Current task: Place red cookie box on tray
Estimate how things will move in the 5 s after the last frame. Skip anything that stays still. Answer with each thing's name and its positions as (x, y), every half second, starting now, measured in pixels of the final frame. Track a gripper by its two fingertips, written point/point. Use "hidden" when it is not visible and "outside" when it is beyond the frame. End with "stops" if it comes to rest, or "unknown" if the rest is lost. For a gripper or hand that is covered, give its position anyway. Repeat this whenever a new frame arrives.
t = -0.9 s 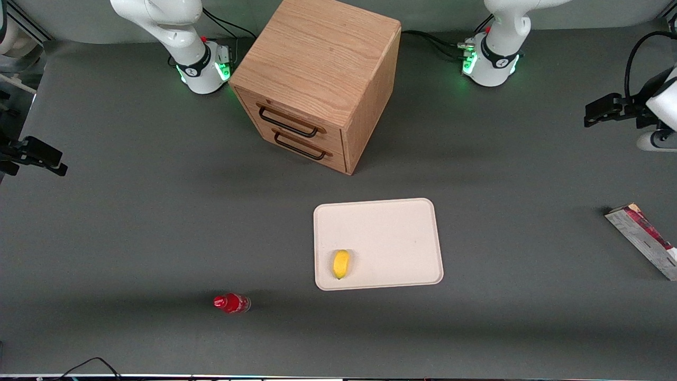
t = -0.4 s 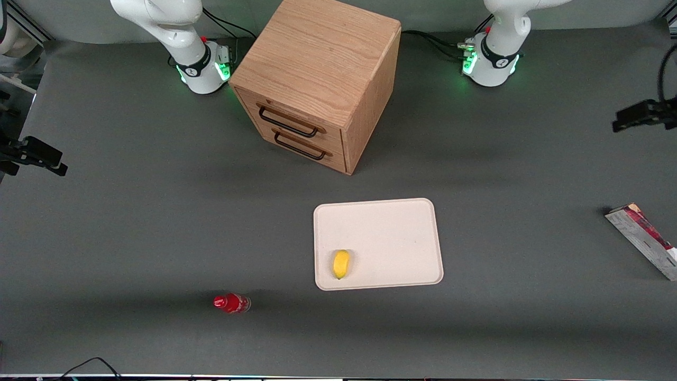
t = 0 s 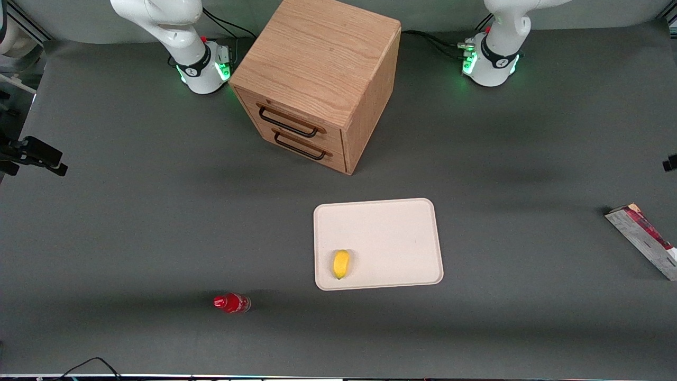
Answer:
red cookie box: (653, 242) (653, 242) (653, 242) (654, 241) (658, 238) (642, 225) (534, 214) (450, 232) (426, 243) (420, 247) (420, 247)
gripper: (665, 165)/outside (672, 218)/outside (647, 238)/outside (648, 242)/(663, 239) (667, 242)/(669, 242) (668, 229)/(670, 229) (525, 208)/(527, 207) (436, 234)/(437, 234) (417, 247)/(422, 246) (438, 240)/(467, 234) (544, 193)/(588, 188)

